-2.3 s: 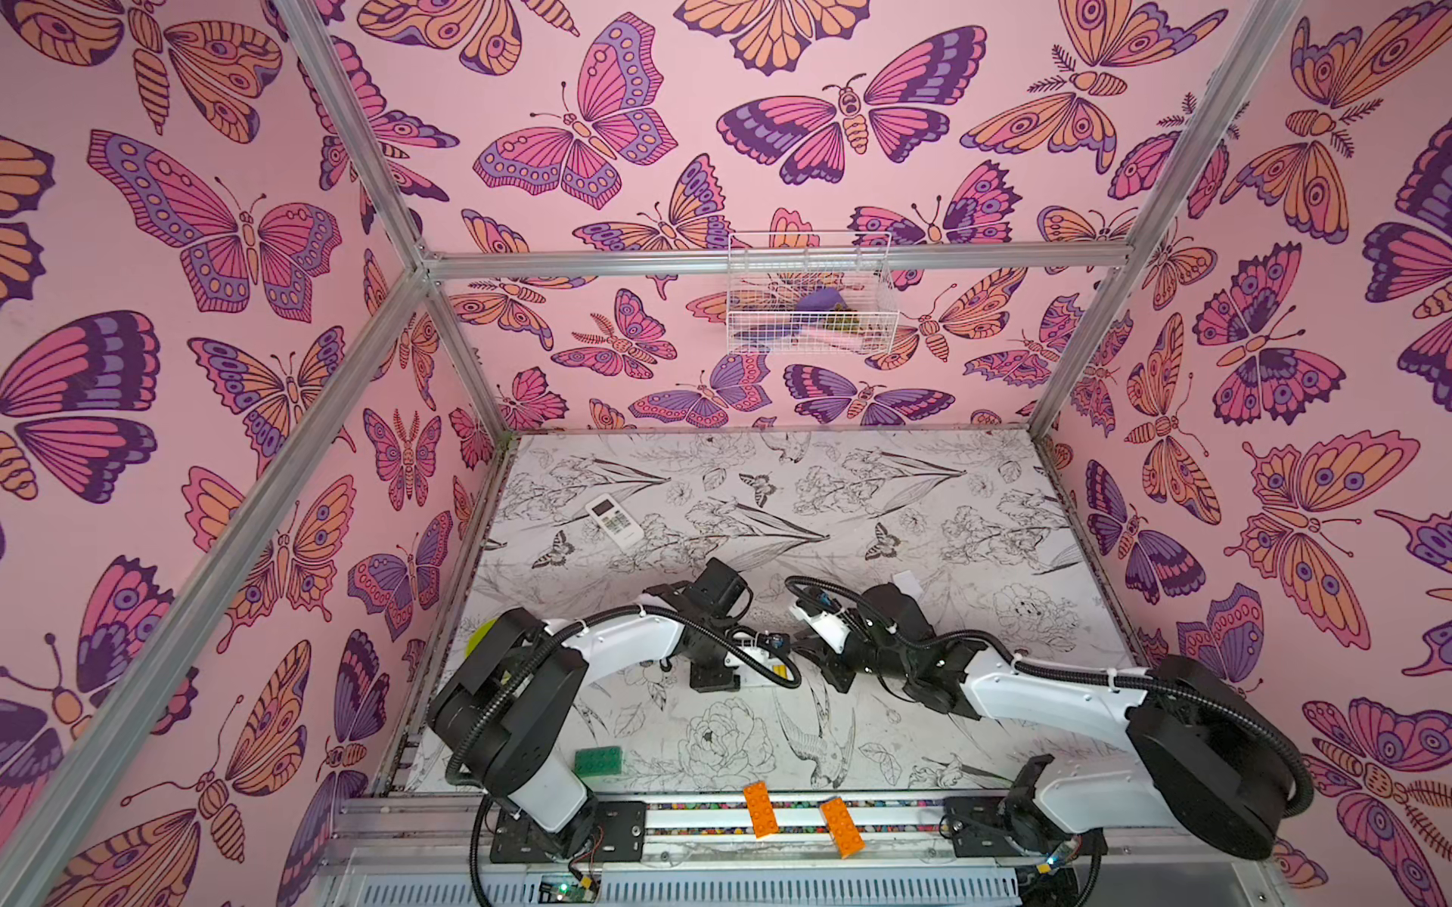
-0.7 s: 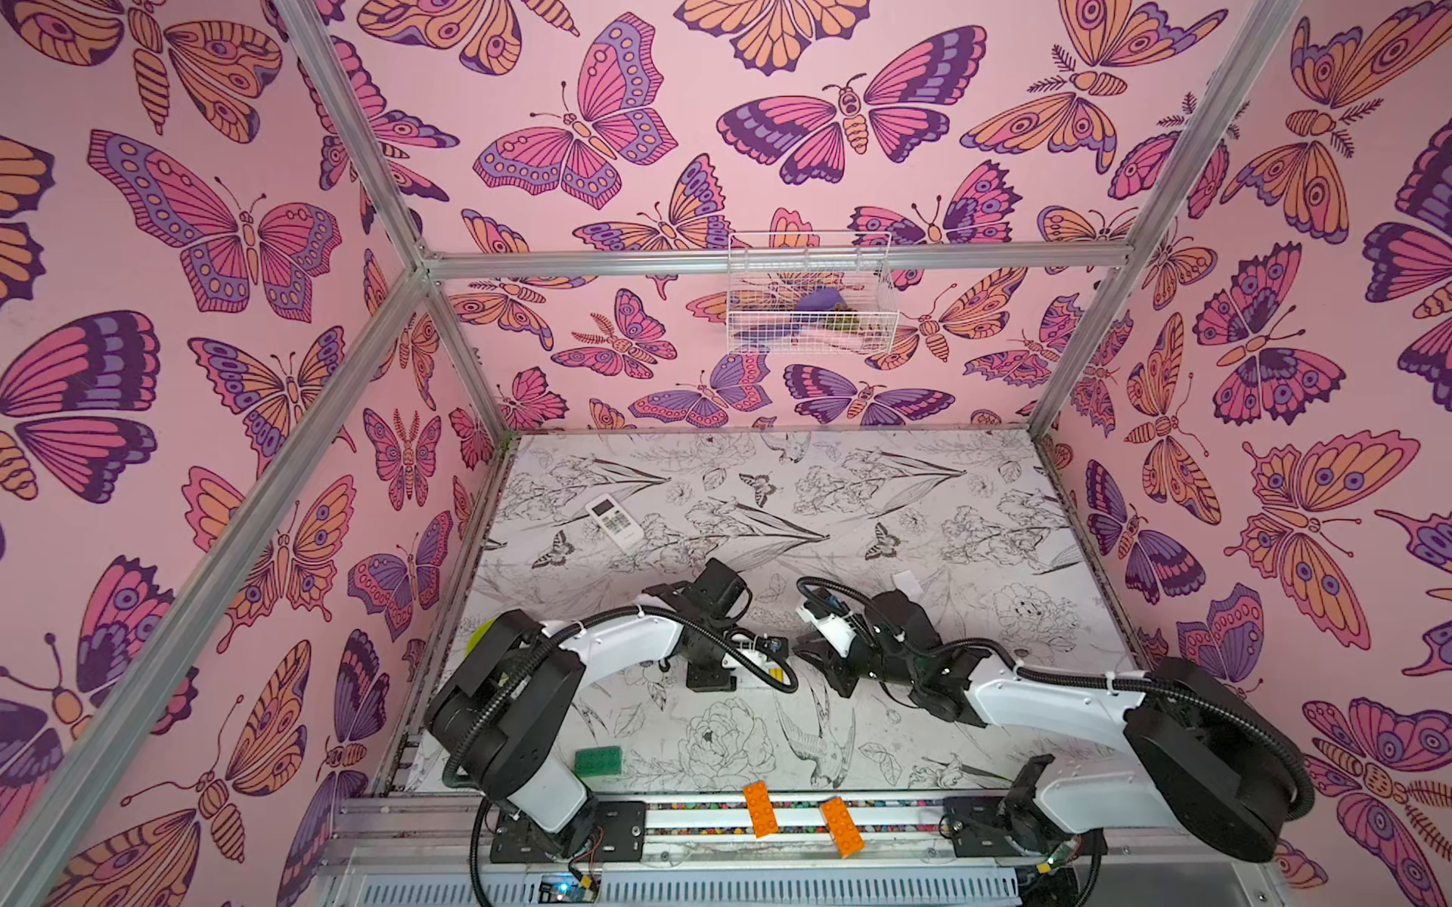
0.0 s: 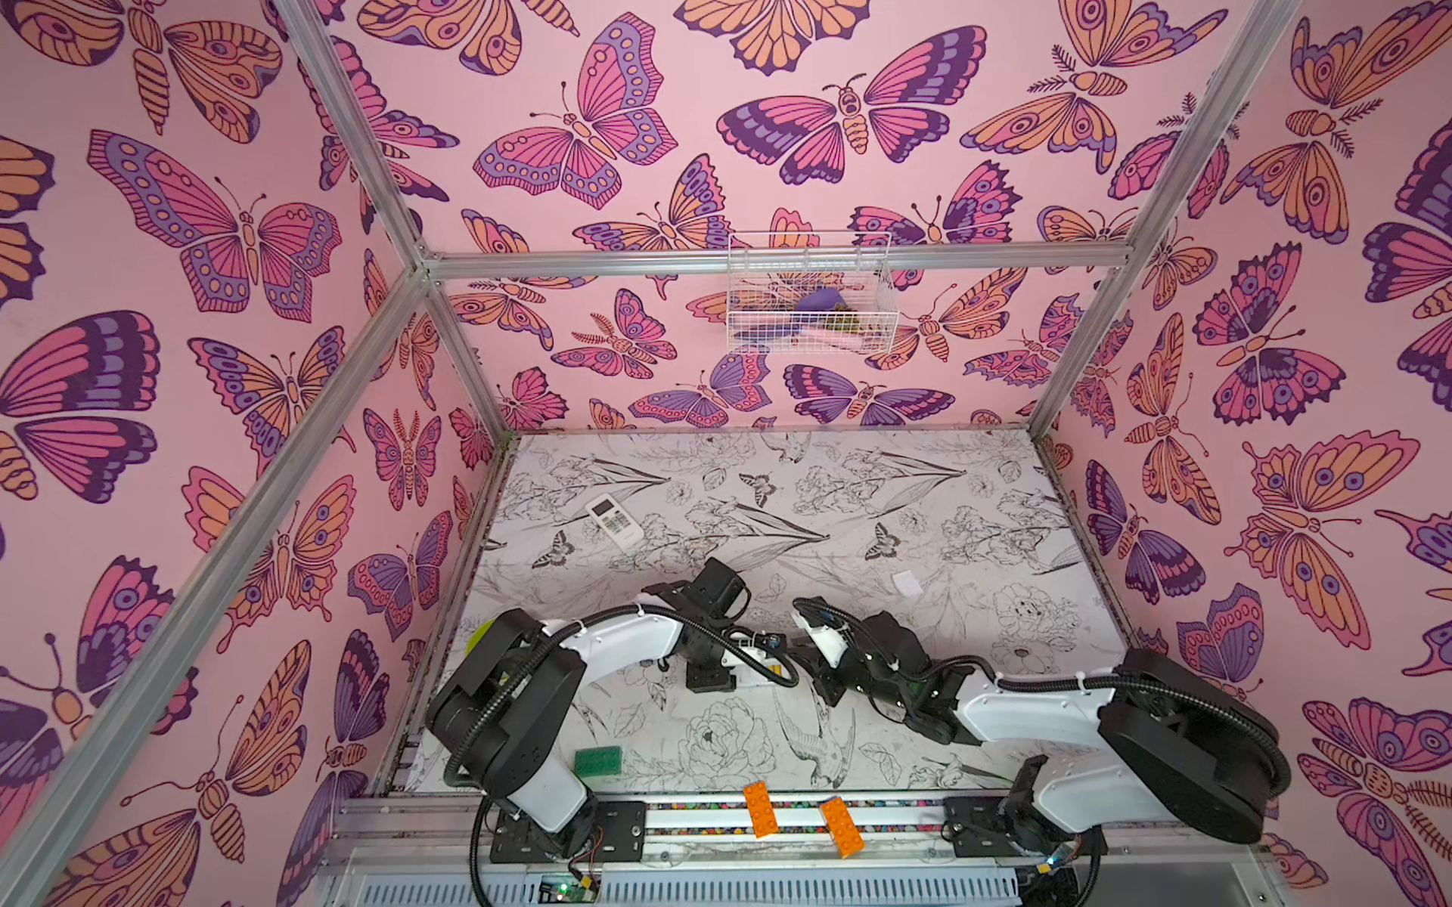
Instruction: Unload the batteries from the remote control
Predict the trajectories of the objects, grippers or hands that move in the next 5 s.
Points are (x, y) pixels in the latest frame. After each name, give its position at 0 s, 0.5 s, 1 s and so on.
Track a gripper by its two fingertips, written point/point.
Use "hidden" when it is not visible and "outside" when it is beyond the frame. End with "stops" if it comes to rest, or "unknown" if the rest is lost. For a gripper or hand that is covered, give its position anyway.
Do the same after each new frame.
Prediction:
white remote with open battery compartment: (746, 671) (746, 671) (746, 614) (741, 566) (735, 548) (735, 543) (733, 538) (737, 539) (728, 505) (701, 553) (700, 601)
yellow battery: (780, 669) (780, 669) (777, 608) (770, 562) (764, 546) (764, 541) (763, 535) (768, 535) (767, 577) stops
yellow battery: (780, 676) (780, 676) (777, 615) (770, 570) (764, 553) (764, 547) (763, 542) (768, 542) (758, 498) hidden hidden
thin clear-handled screwdriver: hidden hidden (821, 599) (805, 599) (783, 595) (776, 592) (779, 590) (791, 580) (801, 582) (814, 599) (804, 618)
robot's left gripper: (730, 657)/(730, 690) (728, 655)/(728, 688) (733, 610)/(732, 643) (727, 539)/(728, 565) (725, 543)/(722, 564) (724, 540)/(720, 560) (723, 523)/(722, 543) (725, 531)/(723, 550) (713, 497)/(717, 520) (689, 534)/(703, 563) (686, 608)/(706, 634)
robot's right gripper: (787, 653)/(793, 646) (787, 645)/(792, 639) (813, 599)/(820, 595) (815, 599)/(823, 598) (786, 589)/(793, 589) (780, 590)/(787, 589) (785, 588)/(792, 588) (800, 576)/(807, 575) (805, 572)/(811, 571) (822, 590)/(829, 590) (805, 614)/(812, 613)

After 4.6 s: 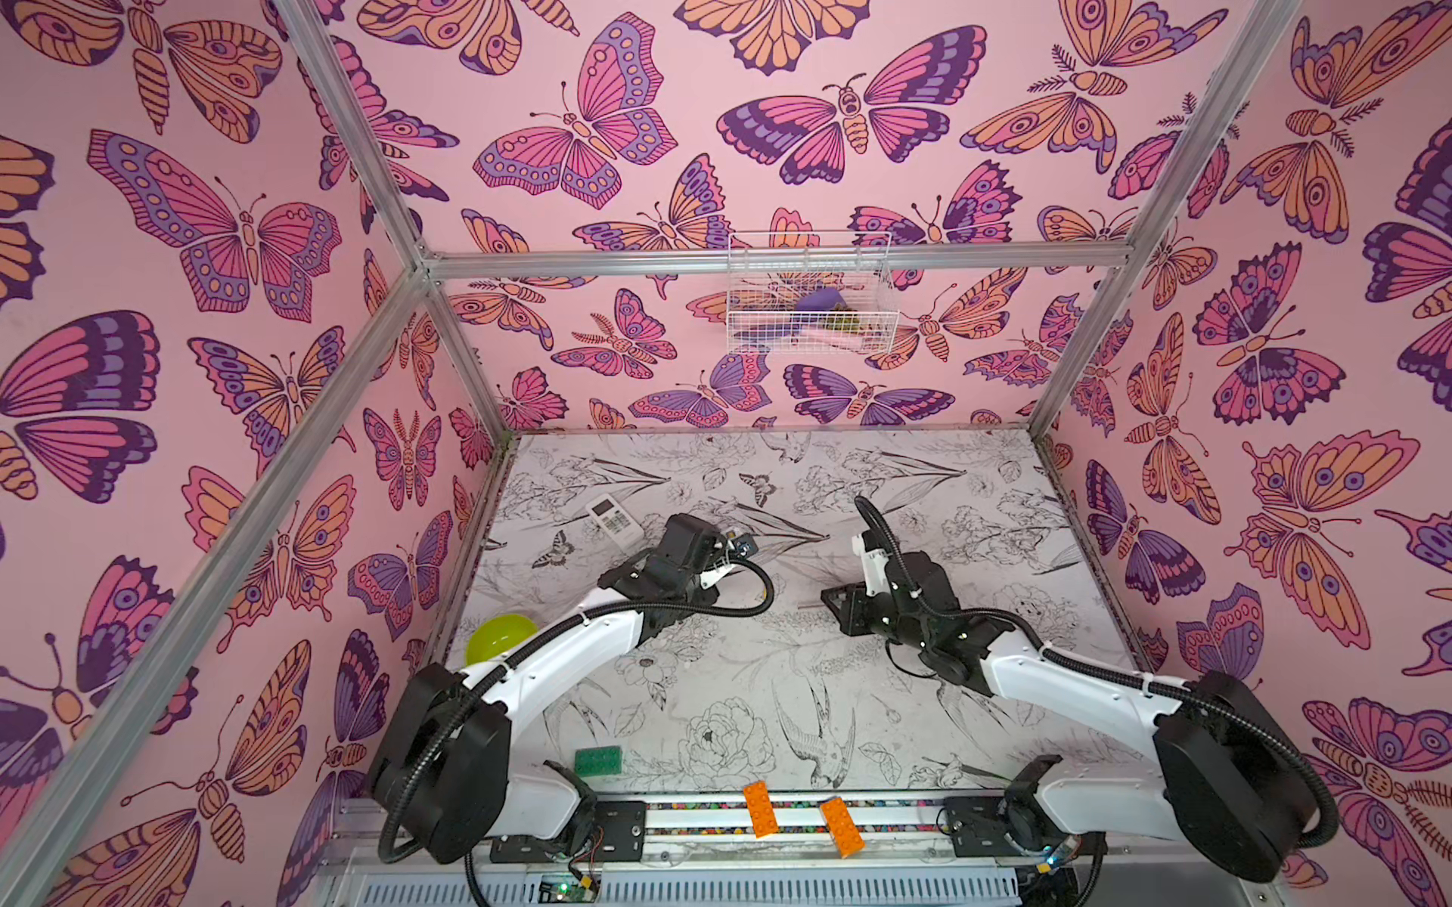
white remote with open battery compartment: (694, 567) (702, 610) (708, 644) (707, 646) (706, 648) (704, 647) (700, 648) (695, 650) stops
yellow battery: hidden hidden (735, 624) (733, 624) (726, 621) (709, 620) (682, 627) (665, 644) (660, 664) stops
thin clear-handled screwdriver: (817, 603) (800, 622) (784, 639) (772, 644) (758, 635) (734, 623) (709, 615) (690, 617) (683, 626) hidden hidden
robot's left gripper: (685, 552)/(701, 581) (687, 615)/(708, 640) (690, 640)/(711, 663) (686, 631)/(717, 662) (660, 598)/(700, 625) (643, 585)/(691, 613) (631, 580)/(680, 606) (621, 555)/(669, 586) (641, 583)/(669, 631) (650, 634)/(670, 685) (650, 640)/(668, 687)
robot's right gripper: (822, 596)/(829, 595) (801, 620)/(808, 619) (789, 634)/(796, 632) (776, 641)/(784, 639) (762, 628)/(769, 626) (739, 613)/(746, 611) (714, 605)/(721, 603) (685, 611)/(691, 608) (684, 621)/(689, 619) stops

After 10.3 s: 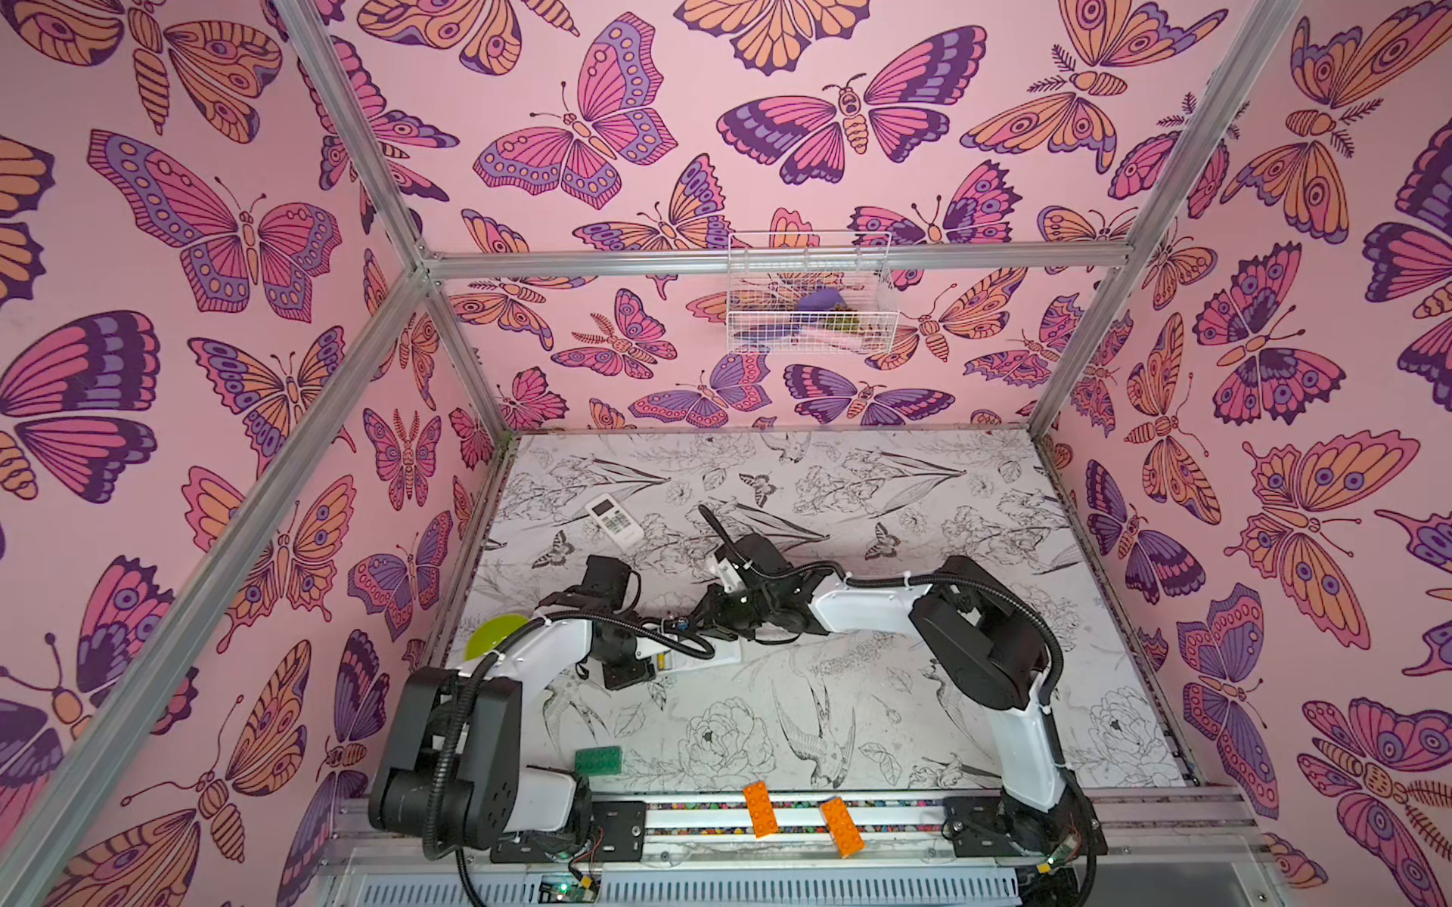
thin clear-handled screwdriver: hidden hidden (683, 630) (683, 630) (686, 632) (686, 633) (685, 633) (685, 633) (756, 621) (827, 619) (867, 629)
robot's left gripper: (647, 650)/(651, 679) (635, 613)/(658, 645) (633, 647)/(666, 669) (646, 655)/(665, 666) (648, 654)/(658, 660) (654, 648)/(668, 656) (649, 647)/(665, 657) (649, 652)/(652, 655) (662, 607)/(666, 610) (713, 574)/(717, 576) (725, 578)/(728, 580)
robot's right gripper: (683, 627)/(689, 629) (684, 626)/(690, 629) (685, 624)/(690, 627) (686, 624)/(691, 627) (690, 625)/(695, 628) (690, 622)/(695, 625) (687, 621)/(692, 624) (689, 623)/(695, 626) (755, 602)/(761, 604) (835, 610)/(842, 612) (875, 620)/(882, 622)

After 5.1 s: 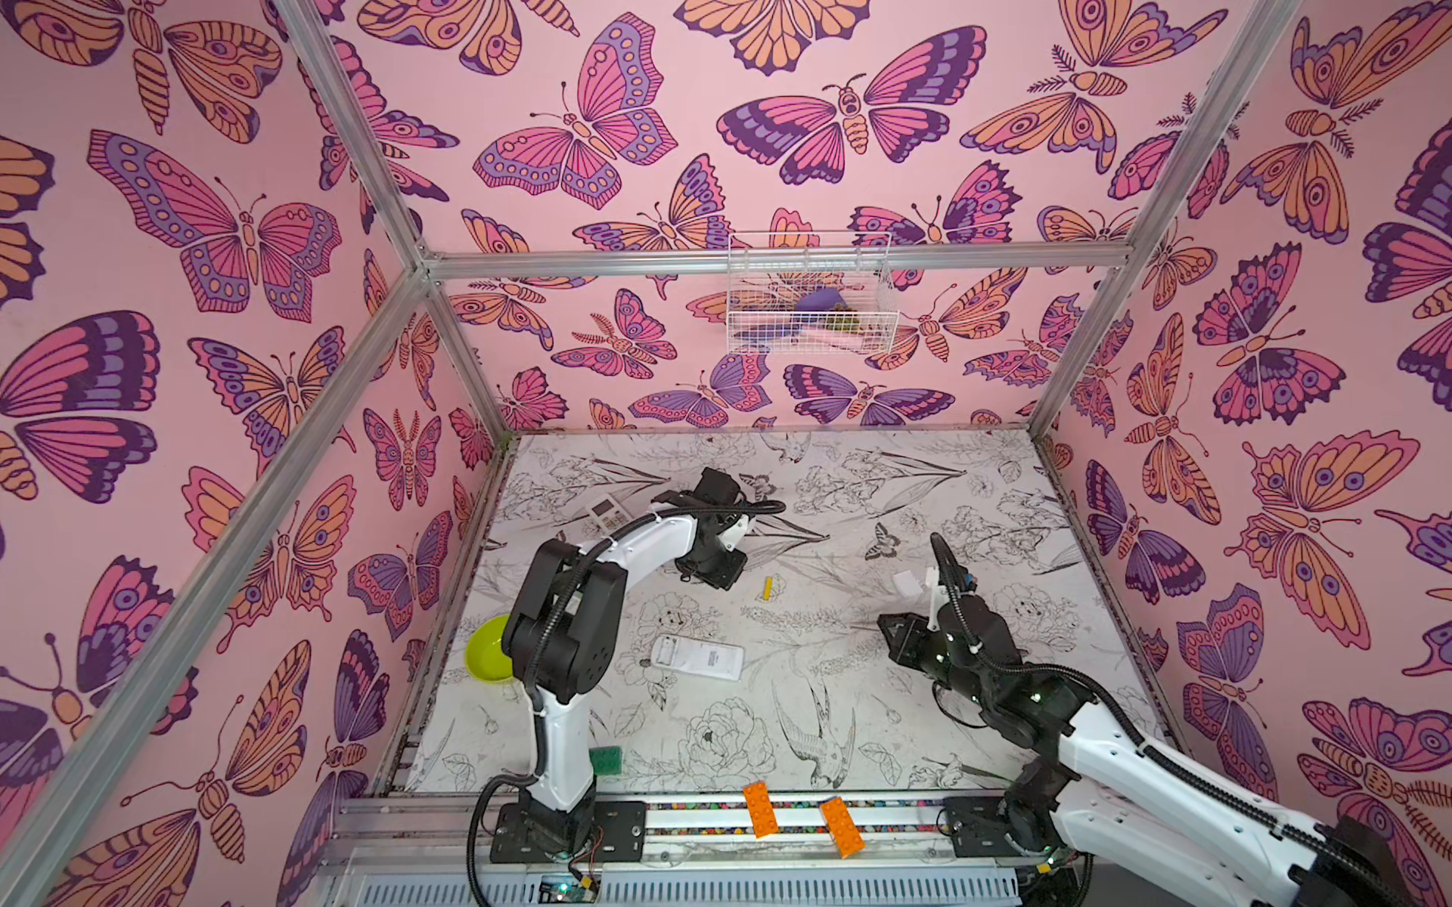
small white remote with display: (615, 522) (615, 522) (615, 522) (615, 522) hidden hidden (615, 522) (615, 522) (618, 520) (639, 533) (672, 542)
robot's left gripper: (726, 579)/(730, 581) (726, 583)/(732, 586) (726, 584)/(745, 592) (694, 547)/(726, 557) (619, 542)/(668, 541) (594, 538)/(645, 531) (603, 532)/(648, 525) (612, 531)/(640, 526) (617, 529)/(644, 522) (636, 537)/(661, 524) (680, 559)/(697, 539)
robot's right gripper: (879, 619)/(887, 622) (890, 624)/(897, 627) (895, 625)/(903, 628) (902, 619)/(910, 623) (908, 613)/(915, 617) (899, 612)/(908, 618) (900, 619)/(915, 628) (904, 618)/(925, 629) (890, 617)/(920, 632) (840, 598)/(869, 606) (762, 583)/(789, 586)

